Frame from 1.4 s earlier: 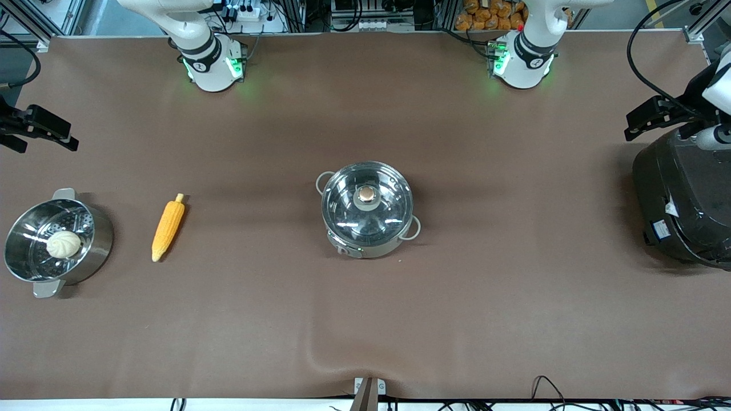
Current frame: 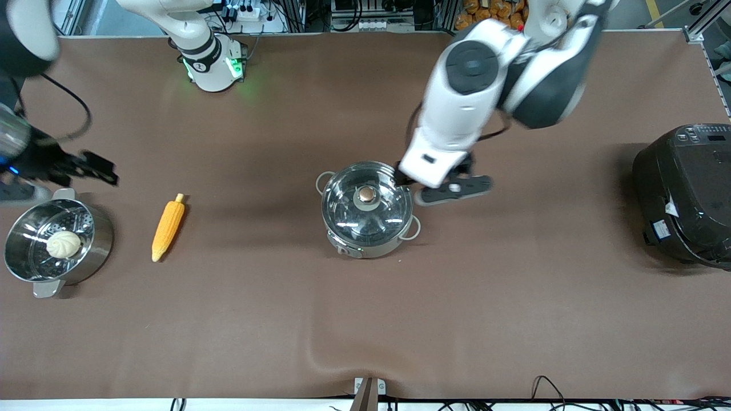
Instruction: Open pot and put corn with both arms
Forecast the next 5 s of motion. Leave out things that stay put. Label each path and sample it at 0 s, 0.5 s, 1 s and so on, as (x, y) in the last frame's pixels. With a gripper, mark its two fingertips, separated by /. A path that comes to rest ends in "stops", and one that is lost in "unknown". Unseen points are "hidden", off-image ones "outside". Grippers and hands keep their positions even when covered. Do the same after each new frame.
yellow corn cob: (168, 227) (168, 227) (168, 227) (168, 227) (168, 227) (167, 227) (171, 224) (215, 214) (315, 205) (359, 203) (363, 203)
glass pot lid with knob: (367, 203) (367, 203) (367, 203) (367, 203) (367, 203) (376, 205) (455, 215) (527, 231) (532, 239) (524, 233) (522, 231)
robot's left gripper: (406, 189)/(446, 181) (364, 191)/(400, 182) (350, 198)/(384, 189) (351, 200)/(381, 193) (357, 200)/(375, 196) (361, 199)/(379, 195) (437, 207)/(458, 202) (530, 230)/(551, 227) (531, 240)/(550, 239) (518, 229)/(535, 228) (519, 229)/(540, 228)
robot's right gripper: (72, 183)/(115, 181) (129, 218)/(165, 217) (144, 217)/(175, 218) (149, 218)/(177, 224) (158, 219)/(180, 225) (164, 223)/(176, 225) (164, 218)/(176, 220) (206, 209)/(220, 210) (325, 193)/(337, 194) (356, 198)/(368, 199) (348, 198)/(375, 202)

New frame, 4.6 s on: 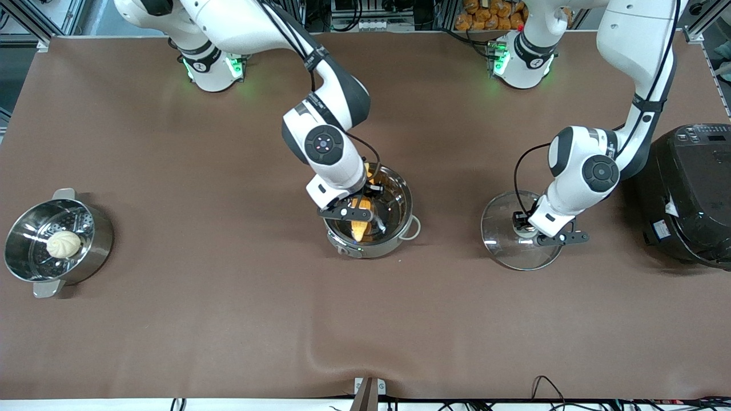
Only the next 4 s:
robot's left gripper: (519, 228)/(535, 226) (520, 233)/(545, 231) (554, 236)/(592, 233) (589, 198)/(633, 194) (607, 176)/(654, 172) (614, 164)/(660, 159) (616, 156)/(663, 152) (616, 151)/(664, 148) (618, 149)/(667, 148)
robot's right gripper: (357, 197)/(369, 198) (343, 201)/(374, 206) (265, 210)/(302, 217) (165, 216)/(205, 223) (86, 186)/(129, 188) (56, 168)/(102, 169) (24, 169)/(71, 171) (27, 165)/(74, 170) (43, 161)/(89, 159)

